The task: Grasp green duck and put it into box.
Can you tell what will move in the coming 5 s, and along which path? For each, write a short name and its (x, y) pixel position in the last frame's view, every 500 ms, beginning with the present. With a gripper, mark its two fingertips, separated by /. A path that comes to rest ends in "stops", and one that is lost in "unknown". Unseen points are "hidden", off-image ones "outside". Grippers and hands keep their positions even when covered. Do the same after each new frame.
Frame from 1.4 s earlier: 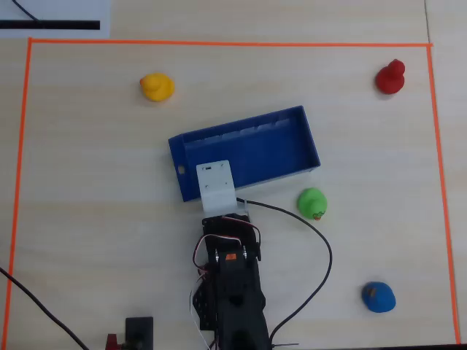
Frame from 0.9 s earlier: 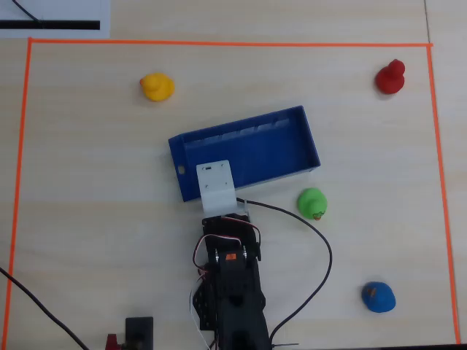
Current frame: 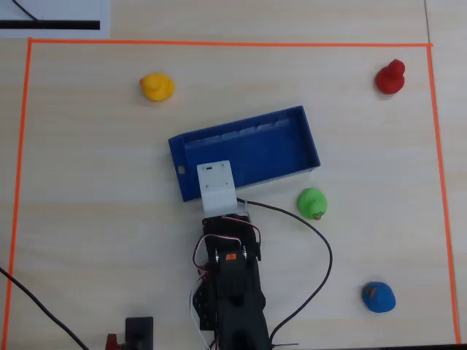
green rubber duck: (312, 203) (312, 203) (312, 203) (312, 203) (312, 203) (312, 203) (312, 203) (312, 203) (314, 204) (324, 204) (338, 188)
gripper: (225, 217)/(225, 217) (226, 217)/(225, 217) (226, 217)/(225, 217) (247, 182)/(246, 182) (414, 165)/(393, 144) (368, 217)/(345, 194) (337, 213)/(311, 191) (320, 218)/(292, 196) (323, 216)/(295, 195) (328, 215)/(320, 210) (354, 196)/(349, 192)

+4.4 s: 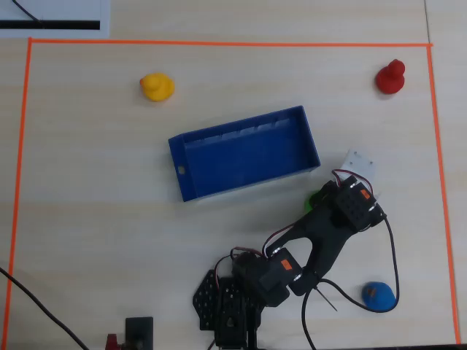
green rubber duck: (320, 205) (340, 203) (328, 128) (293, 141) (272, 149) stops
gripper: (328, 216)/(317, 208) (341, 211)/(337, 208) (332, 137)/(327, 133) (283, 164)/(278, 162) (271, 156)/(266, 154) (275, 149)/(257, 141) (259, 180)/(259, 180) (229, 209)/(229, 209) (224, 213)/(224, 213) (226, 217)/(226, 217) (226, 217)/(226, 217)

